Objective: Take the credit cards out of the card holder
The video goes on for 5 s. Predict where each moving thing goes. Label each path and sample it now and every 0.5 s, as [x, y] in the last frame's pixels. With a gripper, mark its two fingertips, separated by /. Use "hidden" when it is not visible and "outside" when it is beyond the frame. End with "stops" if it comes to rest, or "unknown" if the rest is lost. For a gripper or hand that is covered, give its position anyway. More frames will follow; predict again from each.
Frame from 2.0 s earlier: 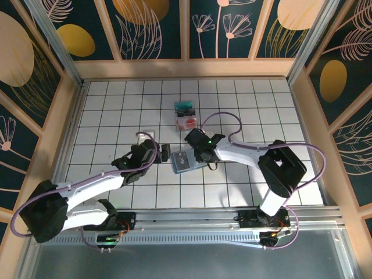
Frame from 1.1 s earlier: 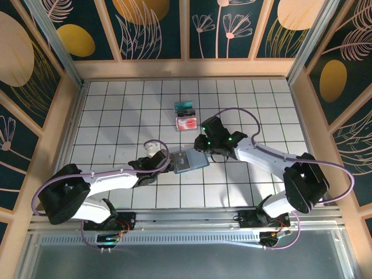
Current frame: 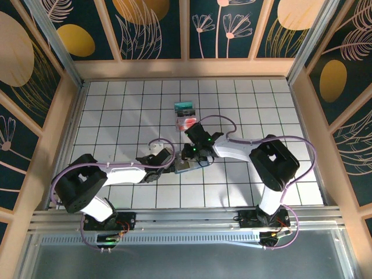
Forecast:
black credit card: [181, 161] [182, 161] [182, 161] [181, 161] [181, 160] [181, 159] [182, 159] [183, 158] [189, 155] [195, 148] [200, 138]
robot's left gripper: [152, 160]/[171, 159] [152, 160]/[172, 159] [152, 159]/[172, 158] [152, 159]/[172, 157] [152, 159]/[172, 157] [152, 159]/[172, 157] [152, 159]/[172, 157] [152, 159]/[172, 157] [152, 159]/[172, 157] [153, 153]/[173, 152] [155, 140]/[175, 136]
robot's right gripper: [184, 158]/[188, 158] [184, 159]/[189, 159] [184, 160]/[189, 160] [185, 160]/[188, 161] [184, 158]/[187, 158] [183, 157]/[186, 158] [183, 156]/[185, 157] [187, 154]/[188, 155] [193, 154]/[193, 154] [200, 146]/[201, 146] [204, 137]/[204, 137]

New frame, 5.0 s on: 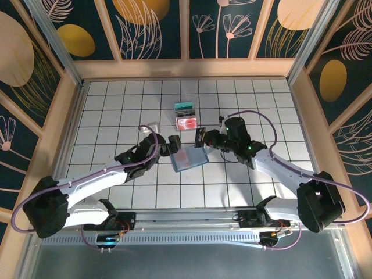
black credit card: [200, 138] [194, 130] [191, 127] [190, 126] [191, 126] hidden hidden hidden [185, 113] stops
robot's left gripper: [157, 140]/[176, 136] [170, 128]/[183, 126] [180, 127]/[188, 126] [186, 126]/[190, 126] [185, 118]/[185, 118] [180, 99]/[180, 99] [184, 104]/[184, 104] [184, 108]/[184, 108] [185, 109]/[185, 109] [185, 106]/[186, 111] [183, 104]/[184, 108]
robot's right gripper: [204, 137]/[204, 137] [199, 129]/[199, 129] [197, 127]/[197, 127] [195, 126]/[195, 126] [197, 125]/[201, 127] [205, 122]/[217, 126] [214, 121]/[230, 128] [215, 120]/[231, 127] [215, 121]/[231, 128] stops

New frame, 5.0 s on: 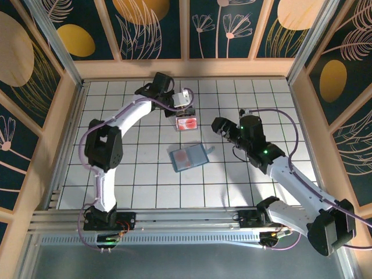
robot's left gripper: [183, 104]/[184, 108] [165, 93]/[176, 109] [129, 111]/[151, 115] [116, 129]/[136, 124] [115, 135]/[135, 127] [114, 136]/[133, 127] [115, 137]/[134, 128] [115, 137]/[134, 128] [122, 134]/[141, 128] stops
robot's right gripper: [215, 123]/[230, 129] [201, 134]/[215, 135] [186, 150]/[198, 148] [180, 159]/[190, 155] [181, 161]/[190, 157] [177, 163]/[189, 159] [177, 165]/[188, 160] [176, 163]/[185, 160] stops

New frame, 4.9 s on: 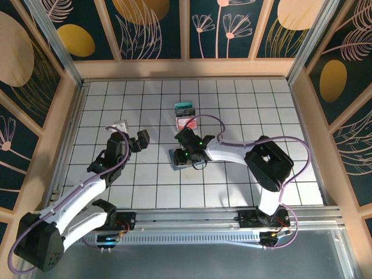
robot's right gripper: [177, 161]/[184, 159] [177, 160]/[183, 159] [175, 159]/[182, 157] [172, 157]/[183, 155] [171, 159]/[182, 156] [176, 160]/[182, 158] [173, 162]/[182, 159] [173, 163]/[182, 160] [177, 160]/[180, 159] [176, 157]/[181, 156] [180, 154]/[185, 153]

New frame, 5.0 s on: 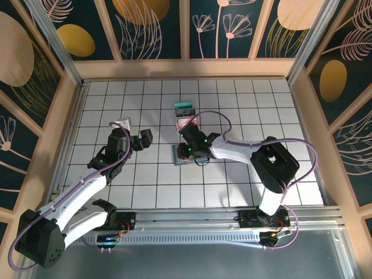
robot's left gripper: [127, 132]/[147, 129] [134, 135]/[153, 133] [142, 145]/[162, 144] [156, 144]/[176, 146] [174, 142]/[193, 147] [180, 140]/[199, 145] [161, 133]/[182, 132] [149, 150]/[169, 148] [154, 152]/[174, 150] stops
robot's right gripper: [181, 154]/[185, 153] [179, 154]/[185, 154] [184, 151]/[189, 151] [190, 148]/[196, 148] [210, 135]/[219, 137] [218, 132]/[231, 135] [218, 131]/[230, 134] [194, 144]/[203, 145] [188, 149]/[195, 150] [186, 152]/[191, 153] [184, 153]/[188, 153]

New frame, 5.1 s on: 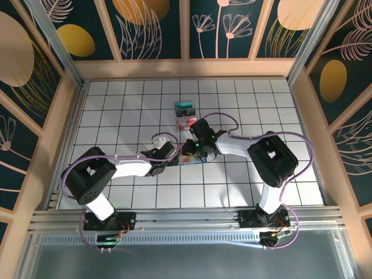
red and white credit card: [182, 155] [182, 155] [182, 155] [181, 155] [182, 154] [185, 154] [187, 153] [187, 152] [188, 152] [193, 143] [196, 137]
robot's left gripper: [154, 154]/[173, 152] [154, 154]/[174, 152] [154, 154]/[174, 152] [154, 154]/[174, 152] [155, 154]/[174, 152] [154, 154]/[174, 152] [157, 153]/[177, 151] [160, 152]/[179, 152] [160, 152]/[179, 152] [158, 145]/[178, 143] [167, 128]/[182, 126]
robot's right gripper: [184, 153]/[188, 154] [185, 154]/[188, 155] [184, 155]/[186, 156] [184, 155]/[186, 155] [187, 154]/[187, 155] [192, 152]/[192, 152] [193, 153]/[193, 153] [190, 150]/[192, 151] [192, 151]/[192, 151] [199, 140]/[200, 140] [198, 132]/[198, 132]

